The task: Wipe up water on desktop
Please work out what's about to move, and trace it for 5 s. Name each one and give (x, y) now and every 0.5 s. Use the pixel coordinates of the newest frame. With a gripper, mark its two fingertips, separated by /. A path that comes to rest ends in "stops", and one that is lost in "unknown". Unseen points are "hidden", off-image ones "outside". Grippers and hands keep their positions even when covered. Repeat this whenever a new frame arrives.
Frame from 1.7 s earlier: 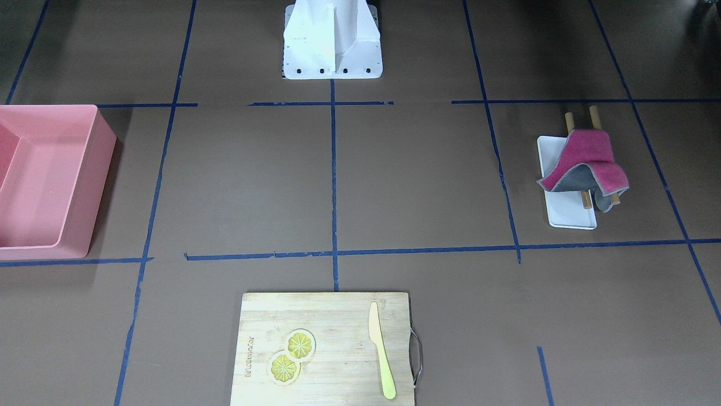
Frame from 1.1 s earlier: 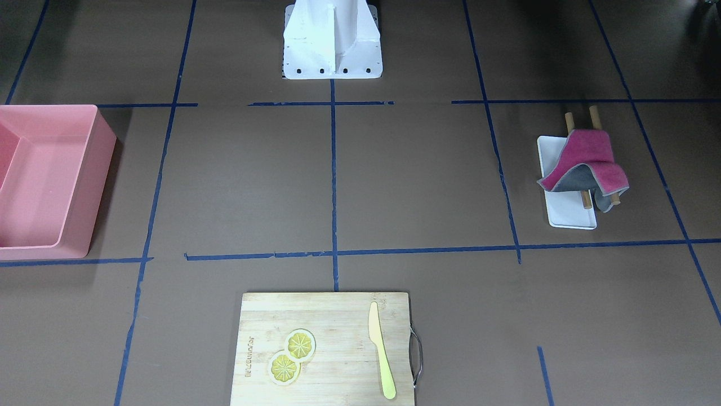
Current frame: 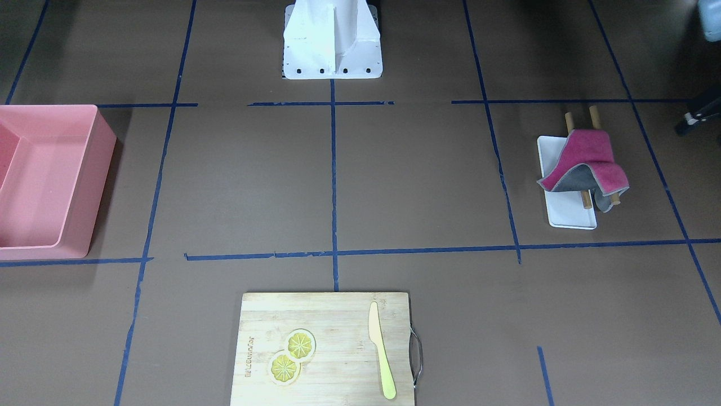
pink and grey cloth: (587, 167) (587, 167) (587, 167) (587, 167) (587, 167) (586, 167) (586, 167) (588, 166) (589, 166) (597, 166) (618, 167)
robot's left gripper: (718, 142)/(679, 133) (667, 153)/(631, 144) (650, 162)/(616, 153) (631, 167)/(598, 158) (628, 169)/(596, 160) (626, 173)/(596, 166) (619, 173)/(600, 169) (620, 173)/(603, 169) (619, 173)/(605, 170) (627, 172)/(626, 172) (649, 161)/(648, 161)

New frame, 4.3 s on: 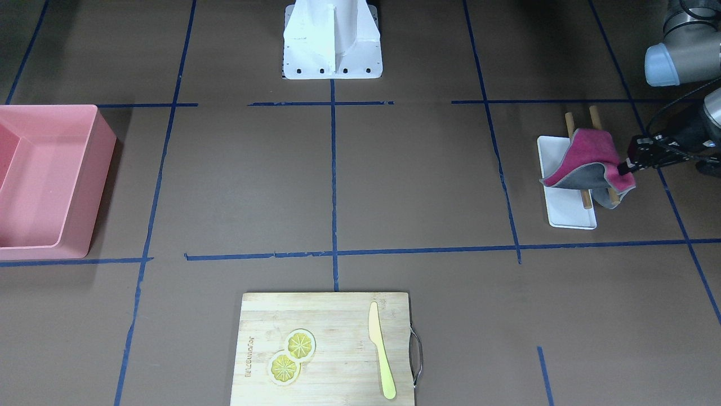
pink and grey cloth: (590, 166) (611, 167) (594, 172) (553, 179) (511, 187) (466, 181) (418, 163) (379, 145) (356, 130) (348, 122) (346, 122)
robot's left gripper: (620, 172)/(619, 172) (644, 167)/(643, 167) (657, 148)/(655, 148) (633, 150)/(631, 150) (557, 171)/(556, 171) (483, 171)/(482, 171) (438, 155)/(437, 155) (396, 136)/(394, 136) (364, 119)/(363, 119) (356, 110)/(354, 110) (354, 108)/(352, 108)
robot's right gripper: outside outside outside outside (138, 202)/(86, 231) (292, 150)/(248, 183) (346, 109)/(309, 142) (355, 100)/(320, 133) (357, 99)/(323, 131) (358, 98)/(324, 129) (357, 103)/(332, 126)

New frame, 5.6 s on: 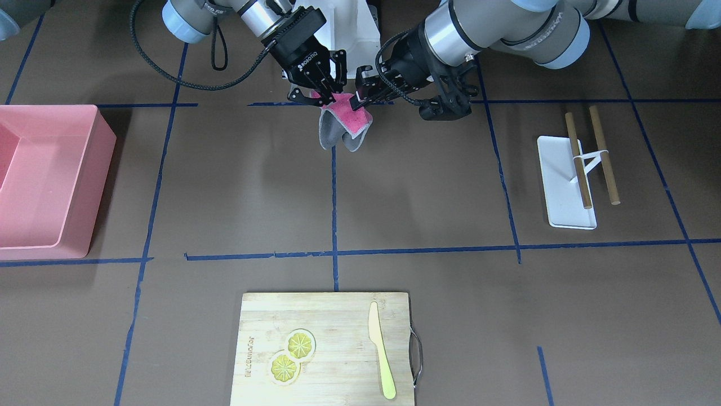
pink and grey cloth: (344, 122) (347, 126) (344, 124) (328, 119) (278, 116) (242, 118) (244, 133) (246, 148) (240, 167) (191, 209) (185, 219)
robot's left gripper: (354, 107)/(353, 107) (367, 106)/(345, 105) (384, 108)/(348, 107) (443, 124)/(410, 128) (540, 158)/(514, 165) (647, 170)/(602, 177) (682, 149)/(631, 155) (689, 142)/(639, 148) (688, 137)/(638, 143) (683, 123)/(633, 126) (679, 114)/(631, 118)
robot's right gripper: (348, 115)/(346, 116) (347, 113)/(346, 114) (345, 111)/(344, 112) (325, 98)/(324, 99) (273, 89)/(272, 89) (233, 97)/(231, 97) (237, 112)/(236, 112) (242, 127)/(241, 128) (224, 164)/(223, 165) (164, 215)/(163, 215) (150, 223)/(148, 223)

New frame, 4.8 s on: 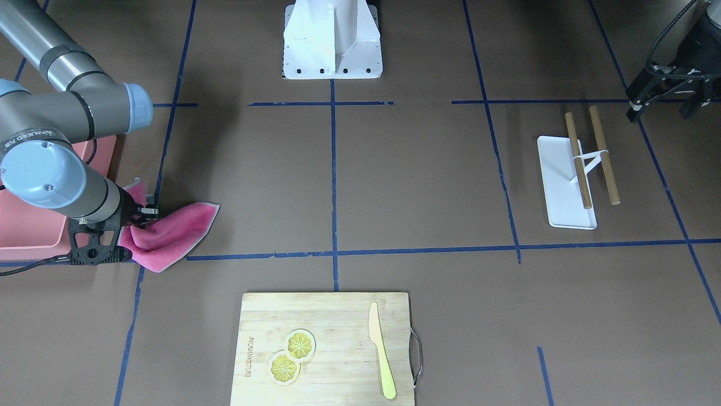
pink and grey cloth: (167, 230) (204, 208) (231, 188) (251, 170) (252, 169) (221, 199) (162, 190) (92, 164) (41, 153) (12, 161) (17, 182)
robot's right gripper: (141, 228)/(140, 228) (181, 203)/(180, 203) (242, 146)/(241, 146) (261, 119)/(260, 119) (235, 155)/(234, 155) (199, 188)/(198, 188) (167, 209)/(166, 209) (102, 160)/(100, 160) outside outside outside

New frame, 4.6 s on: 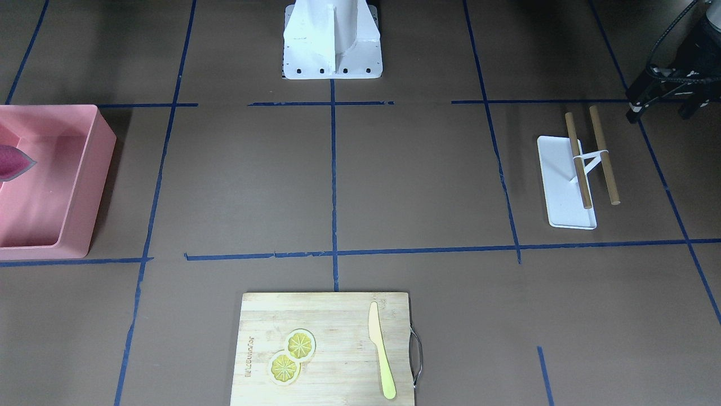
pink and grey cloth: (6, 162) (20, 188) (30, 205) stops
robot's left gripper: (679, 116)/(631, 120) (679, 117)/(631, 121) (681, 118)/(633, 121) (718, 122)/(670, 122) outside outside outside stops

